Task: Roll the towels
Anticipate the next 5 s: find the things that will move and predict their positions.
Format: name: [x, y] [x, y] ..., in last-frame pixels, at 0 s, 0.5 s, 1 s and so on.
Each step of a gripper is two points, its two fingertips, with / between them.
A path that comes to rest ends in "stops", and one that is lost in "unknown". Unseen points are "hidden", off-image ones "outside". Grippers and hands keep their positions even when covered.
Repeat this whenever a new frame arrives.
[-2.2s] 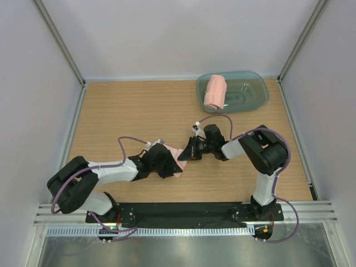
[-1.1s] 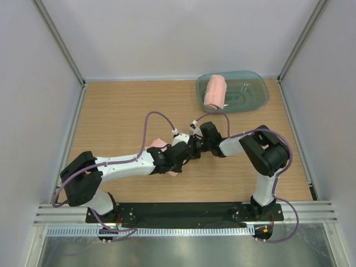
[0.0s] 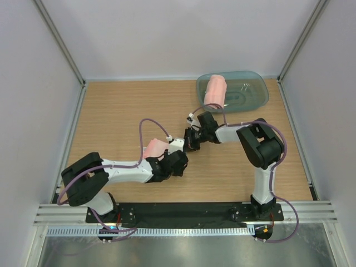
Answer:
small pink towel: [166, 154] [166, 153] [172, 156] [178, 162] [181, 165] stops
robot's left gripper: [173, 166]/[181, 168] [176, 166]/[178, 166] [180, 168]/[181, 168] [187, 175]/[189, 176] [190, 178]/[192, 178] [191, 177]/[201, 180] [186, 179]/[197, 186] [185, 178]/[196, 185] [187, 180]/[192, 184] [189, 181]/[191, 183] [186, 179]/[188, 180]
robot's right gripper: [178, 152]/[178, 152] [183, 147]/[184, 147] [199, 142]/[209, 146] [195, 163]/[206, 167] [190, 165]/[195, 167] [194, 166]/[197, 167] [194, 166]/[197, 168] [194, 167]/[197, 168] [193, 168]/[196, 169] [190, 161]/[201, 164] [202, 149]/[214, 151]

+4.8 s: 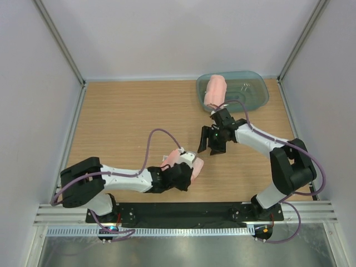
small pink towel: [183, 166] [182, 165] [179, 164] [176, 162] [174, 161] [174, 161] [174, 162] [175, 164] stops
robot's left gripper: [187, 181]/[190, 182] [184, 177]/[186, 177] [182, 176]/[184, 175] [181, 175]/[182, 173] [180, 173]/[180, 172] [177, 174]/[180, 170] [163, 166]/[171, 163] [172, 167]/[183, 171] [182, 170]/[193, 176] [180, 177]/[190, 183] [179, 177]/[189, 182]
robot's right gripper: [198, 152]/[210, 154] [203, 145]/[215, 146] [193, 156]/[203, 158] [187, 161]/[196, 165] [180, 162]/[184, 164] [180, 162]/[184, 163] [183, 163]/[186, 163] [182, 165]/[186, 165] stops

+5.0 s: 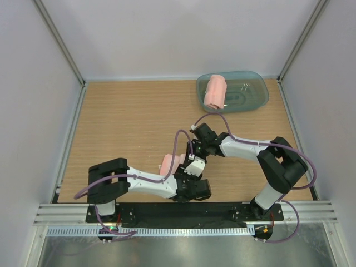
robot's left gripper: [178, 177]/[188, 181] [184, 175]/[194, 181] [178, 176]/[187, 181] [180, 175]/[188, 180] [182, 176]/[186, 178] [178, 178]/[179, 178] [176, 180]/[177, 181] [177, 177]/[178, 177] [183, 177]/[184, 176] [178, 177]/[179, 176] [179, 178]/[180, 177]
robot's right gripper: [184, 167]/[188, 168] [184, 167]/[188, 168] [184, 167]/[188, 168] [184, 167]/[188, 168] [184, 168]/[188, 169] [183, 168]/[193, 170] [193, 159]/[203, 162] [200, 153]/[210, 156] [195, 161]/[204, 165] [183, 166]/[191, 169] [176, 168]/[182, 169]

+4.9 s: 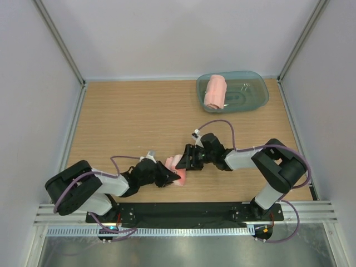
small pink towel: [176, 170] [176, 169] [177, 169] [177, 168] [176, 169] hidden hidden [175, 168] [175, 163] [182, 136] [225, 89]
robot's left gripper: [178, 178]/[179, 177] [177, 178]/[184, 175] [174, 178]/[186, 180] [179, 174]/[192, 181] [174, 175]/[186, 181] [173, 174]/[180, 177] [174, 174]/[180, 175] [173, 174]/[180, 175] [170, 173]/[180, 174] [156, 159]/[171, 161] [124, 161]/[141, 162]
robot's right gripper: [176, 168]/[183, 169] [177, 166]/[181, 167] [180, 166]/[185, 166] [181, 167]/[186, 168] [180, 169]/[184, 169] [177, 164]/[190, 165] [179, 161]/[192, 164] [172, 166]/[182, 169] [172, 168]/[175, 169] [180, 130]/[183, 131] [223, 87]/[225, 88]

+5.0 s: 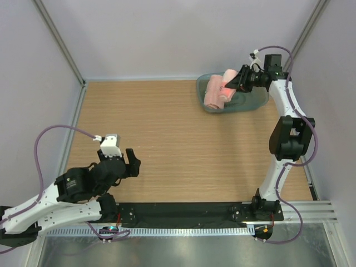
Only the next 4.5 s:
small pink towel: [228, 86] [238, 90] [232, 97] stops
robot's left gripper: [123, 161]/[140, 161] [119, 158]/[138, 159] [120, 158]/[139, 160] [120, 158]/[139, 160] [120, 158]/[139, 159] [120, 158]/[139, 159] [119, 158]/[138, 159] [119, 158]/[138, 159] [118, 157]/[137, 158] [115, 157]/[136, 156]
robot's right gripper: [225, 87]/[227, 89] [236, 91]/[237, 93] [228, 100]/[230, 102] [226, 102]/[232, 107] [229, 99]/[242, 106] [233, 89]/[241, 93] [223, 99]/[228, 102] [222, 85]/[229, 88] [214, 75]/[228, 76] [208, 112]/[219, 112]

